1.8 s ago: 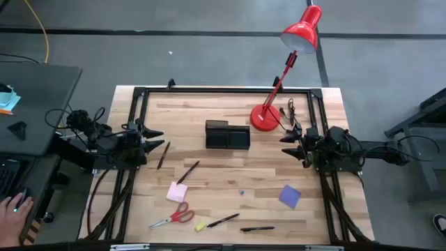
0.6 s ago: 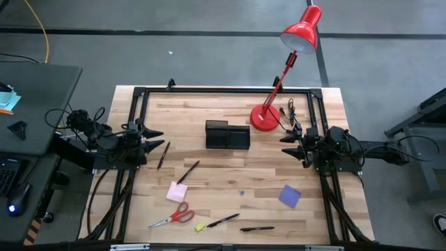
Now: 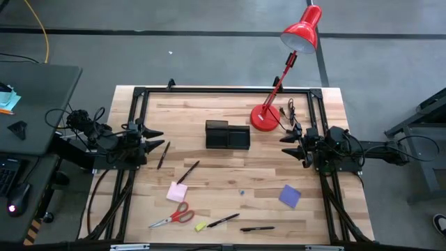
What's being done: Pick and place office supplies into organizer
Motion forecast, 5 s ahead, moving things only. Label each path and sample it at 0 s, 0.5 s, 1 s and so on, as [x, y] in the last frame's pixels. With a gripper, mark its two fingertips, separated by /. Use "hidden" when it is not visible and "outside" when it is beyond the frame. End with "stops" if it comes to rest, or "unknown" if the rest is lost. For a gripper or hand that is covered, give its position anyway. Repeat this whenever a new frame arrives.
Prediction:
robot's right gripper: [281, 150]/[278, 141] [280, 150]/[279, 139] [281, 146]/[280, 137] [286, 117]/[288, 114] [273, 139]/[274, 133] [268, 160]/[267, 153] [261, 172]/[260, 162] [246, 194]/[242, 184] [235, 198]/[234, 189] [237, 186]/[242, 177] [241, 193]/[246, 185]

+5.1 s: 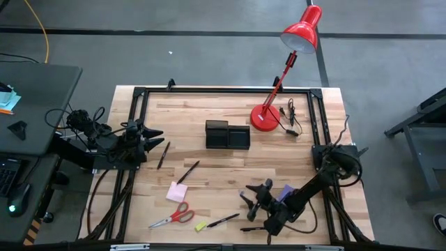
small blue push pin: [242, 192] [242, 192] [242, 192] [241, 192] [241, 192] [240, 192] [230, 185] [220, 177] [208, 172] [194, 177] [196, 172]
robot's right gripper: [239, 194]/[244, 186] [237, 192]/[243, 185] [238, 193]/[244, 185] [240, 192]/[243, 188] [241, 191]/[242, 189] [235, 192]/[236, 190] [227, 183]/[228, 182] [217, 172]/[218, 170] [205, 171]/[206, 169] [187, 180]/[187, 179] [201, 168]/[201, 166]

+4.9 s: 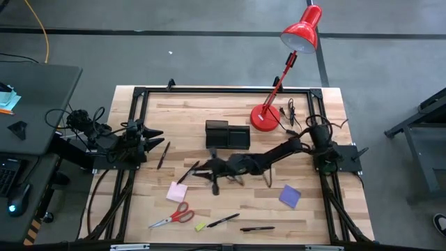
small blue push pin: [196, 172] hidden hidden hidden hidden hidden [218, 145] stops
robot's right gripper: [194, 172]/[194, 170] [213, 151]/[214, 149] [217, 145]/[218, 143] [219, 141]/[220, 140] [218, 139]/[219, 137] [216, 141]/[219, 137] [213, 165]/[214, 159] [225, 178]/[228, 171] [248, 204]/[252, 191] [273, 206]/[278, 191] [283, 199]/[287, 186]

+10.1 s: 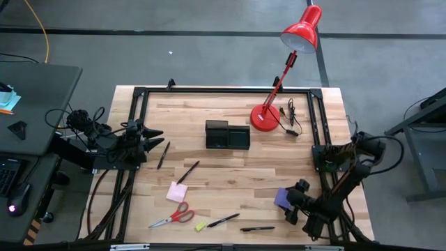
purple sticky note pad: [284, 198] [283, 198] [280, 194] [269, 185] [257, 169] [248, 151] [239, 134] [236, 131] [237, 135] [236, 138] [236, 141]
robot's right gripper: [279, 205]/[285, 189] [278, 204]/[285, 190] [275, 198]/[280, 188] [264, 185]/[269, 178] [240, 170]/[245, 164] [231, 140]/[238, 137] [235, 135]/[242, 133] [231, 133]/[241, 129] [232, 136]/[243, 132] [227, 137]/[241, 130] [226, 137]/[241, 130]

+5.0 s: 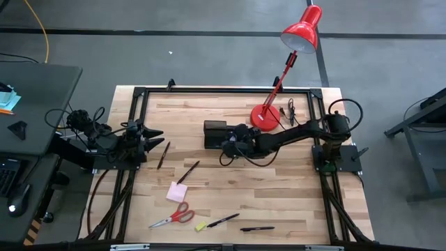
robot's right gripper: [226, 137]/[241, 130] [227, 143]/[241, 133] [234, 178]/[240, 162] [234, 166]/[234, 165] [234, 159]/[234, 159] [236, 156]/[236, 156] [240, 148]/[240, 148] [239, 153]/[239, 153] [239, 149]/[240, 145] [236, 147]/[238, 139] [238, 147]/[240, 141]

